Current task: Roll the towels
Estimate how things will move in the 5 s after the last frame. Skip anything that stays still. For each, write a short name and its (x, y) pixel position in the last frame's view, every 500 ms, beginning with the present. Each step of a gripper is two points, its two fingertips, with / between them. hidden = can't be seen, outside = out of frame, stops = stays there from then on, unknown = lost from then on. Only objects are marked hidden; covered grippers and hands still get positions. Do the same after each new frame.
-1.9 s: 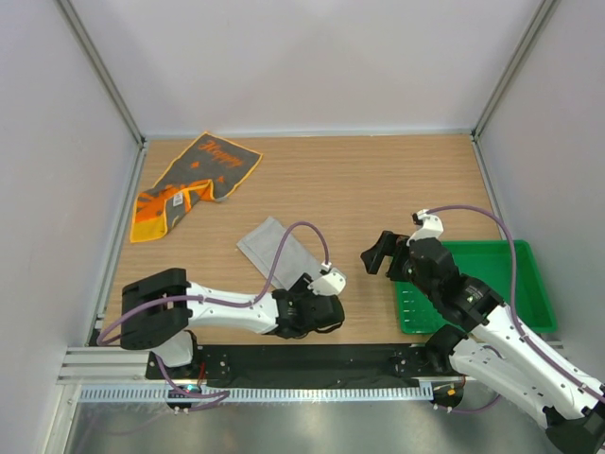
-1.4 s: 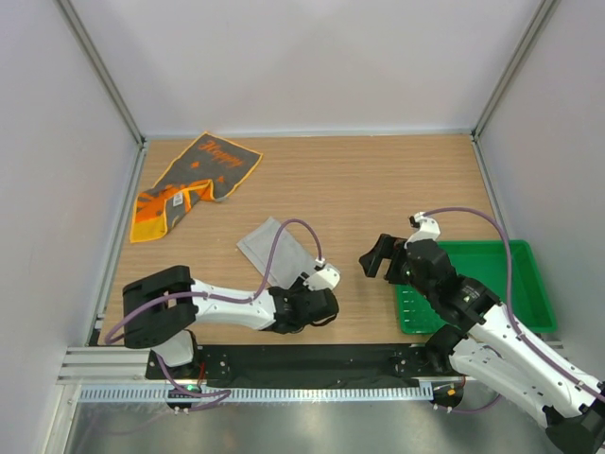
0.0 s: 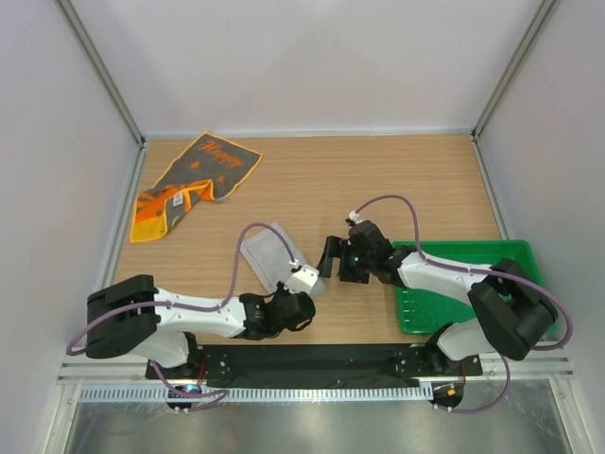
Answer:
small gray towel: (279, 263) (279, 264) (280, 266) (283, 270) (284, 270) (283, 270) (279, 270) (272, 269) (268, 266) stops
robot's left gripper: (294, 304)/(294, 304) (291, 302)/(291, 302) (291, 304)/(291, 304) (296, 296)/(296, 296) (293, 295)/(293, 295) (290, 295)/(290, 295) (289, 295)/(290, 295) (265, 294)/(283, 294) (285, 283)/(303, 291) (285, 288)/(300, 296) (287, 291)/(288, 291)
robot's right gripper: (315, 274)/(340, 278) (311, 282)/(314, 283) (311, 270)/(335, 272) (327, 261)/(348, 261) (317, 269)/(327, 268) (304, 280)/(310, 279) (300, 274)/(304, 274) (295, 270)/(298, 270) stops

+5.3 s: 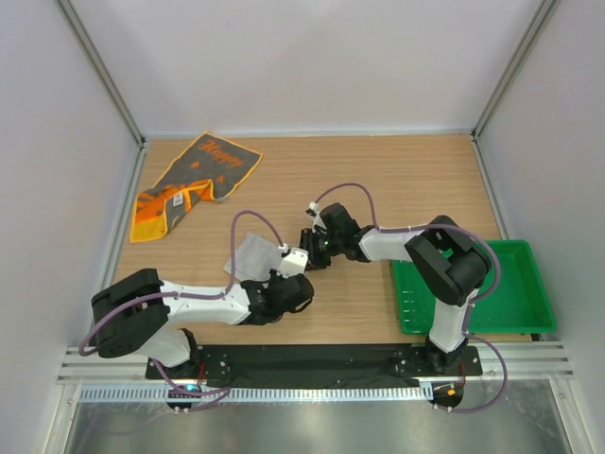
small gray towel: (265, 266) (269, 271) (293, 284) (299, 290) (297, 290) (287, 286) (283, 286) (283, 288) (283, 289) (284, 291) (284, 294)
robot's left gripper: (287, 292)/(288, 292) (291, 298)/(291, 299) (308, 305)/(309, 306) (317, 308)/(317, 308) (310, 312)/(310, 312) (302, 303)/(302, 303) (300, 303)/(300, 303) (298, 303)/(298, 303) (281, 300)/(289, 295) (268, 295)/(285, 293) (281, 292)/(299, 299)
robot's right gripper: (292, 268)/(297, 269) (315, 241)/(321, 242) (326, 243)/(336, 244) (330, 246)/(342, 248) (331, 263)/(342, 264) (317, 288)/(331, 288) (302, 283)/(316, 283) (304, 285)/(308, 285) (305, 286)/(309, 286) (306, 290)/(310, 290) (306, 292)/(311, 291)

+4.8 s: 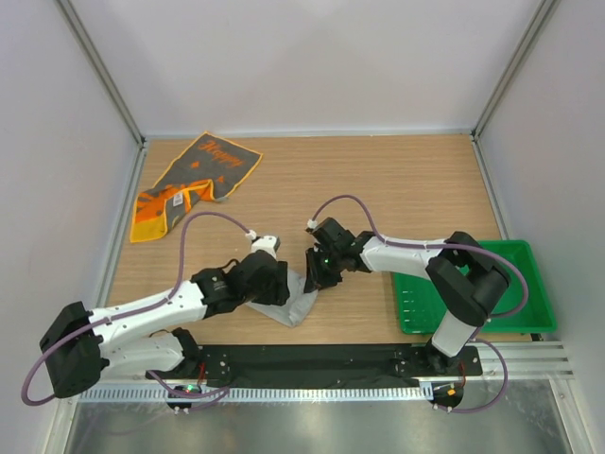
robot's left gripper: (271, 290)/(289, 293) (289, 299)/(305, 307) (299, 308)/(300, 308) (298, 309)/(298, 309) (299, 308)/(299, 308) (300, 307)/(300, 307) stops
robot's right gripper: (306, 291)/(311, 291) (306, 292)/(310, 291) (306, 292)/(310, 292) (302, 292)/(315, 291) (300, 287)/(326, 284) (304, 275)/(332, 273) (308, 280)/(335, 279) (309, 286)/(332, 285) (310, 292)/(326, 291) (300, 289)/(313, 288) (301, 290)/(306, 289)

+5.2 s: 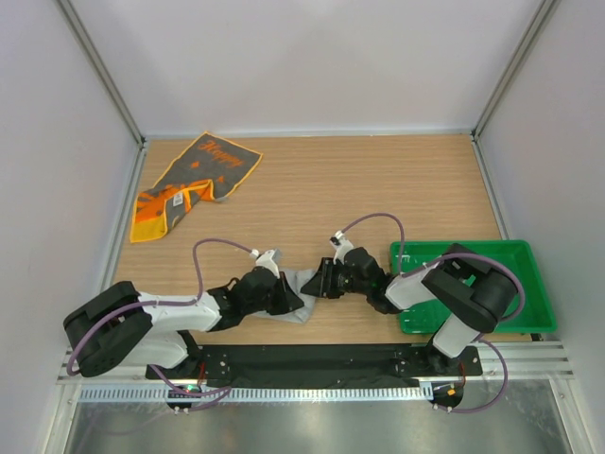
small gray towel: (286, 295) (288, 294) (289, 291) (289, 291) (288, 290) (287, 291) (289, 296) (291, 301) (289, 302) (281, 300) (274, 299)
robot's left gripper: (301, 303)/(301, 303) (300, 302)/(301, 302) (279, 300)/(295, 301) (285, 299)/(305, 308) (299, 304)/(320, 320) (310, 313)/(310, 313) (309, 319)/(310, 319) (310, 321)/(311, 322) (302, 316)/(303, 316) (289, 311)/(289, 311) (287, 312)/(288, 312)
robot's right gripper: (302, 290)/(306, 289) (305, 291)/(309, 291) (307, 290)/(312, 290) (309, 291)/(315, 291) (310, 292)/(315, 293) (310, 293)/(316, 293) (311, 297)/(316, 297) (307, 292)/(328, 293) (303, 271)/(332, 273) (302, 287)/(320, 288) (290, 291)/(300, 293)

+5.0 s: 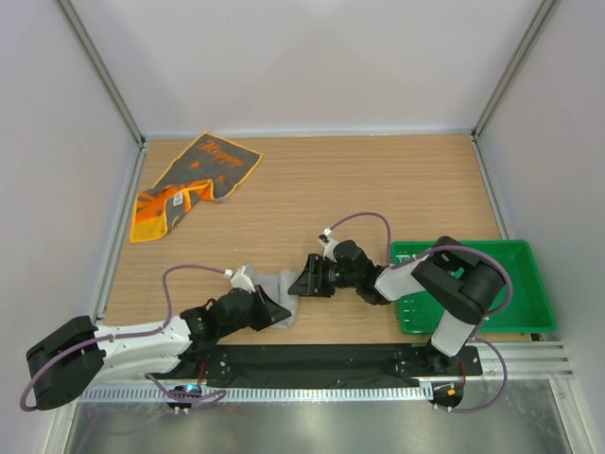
small gray towel: (274, 299) (276, 300) (279, 300) (282, 302) (286, 307) (286, 305) (286, 305) (281, 305) (273, 305) stops
robot's left gripper: (287, 313)/(288, 312) (287, 313)/(288, 312) (284, 311)/(295, 311) (275, 302)/(292, 304) (281, 305)/(299, 314) (296, 313)/(315, 323) (298, 318)/(307, 322) (294, 321)/(295, 321) (276, 316)/(277, 316) (271, 316)/(272, 316) (282, 312)/(282, 312)
robot's right gripper: (289, 291)/(299, 293) (290, 293)/(290, 293) (295, 292)/(296, 292) (303, 297)/(304, 297) (307, 300)/(308, 300) (304, 302)/(305, 302) (304, 303)/(305, 303) (303, 290)/(320, 292) (300, 249)/(317, 253) (284, 289)/(297, 291) (284, 296)/(296, 298)

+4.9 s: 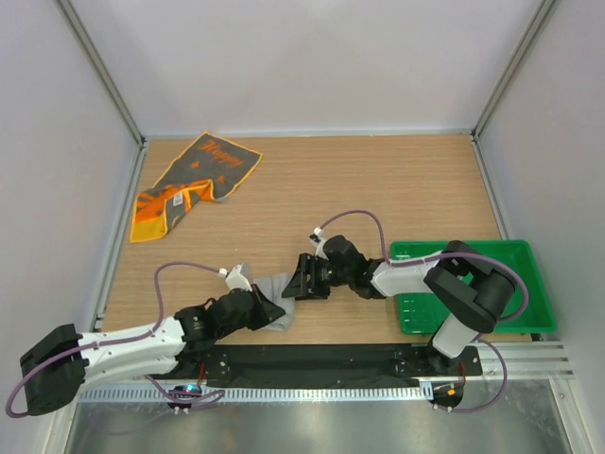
small gray towel: (270, 302) (268, 304) (265, 305) (267, 302) (279, 299) (280, 300) (281, 299) (283, 298) (283, 295) (283, 293) (282, 289)
robot's left gripper: (281, 312)/(282, 312) (276, 314)/(276, 313) (272, 315)/(274, 313) (258, 303)/(289, 306) (278, 306)/(299, 315) (283, 309)/(297, 316) (287, 313)/(290, 314) (284, 313)/(288, 314) (285, 307)/(288, 307) (283, 306)/(286, 305) (280, 302)/(282, 300)
robot's right gripper: (283, 294)/(295, 297) (283, 295)/(295, 296) (277, 297)/(280, 297) (282, 288)/(286, 288) (290, 292)/(294, 292) (292, 294)/(296, 294) (295, 293)/(299, 293) (306, 268)/(329, 272) (307, 280)/(327, 284) (287, 288)/(305, 290) (280, 287)/(294, 288)

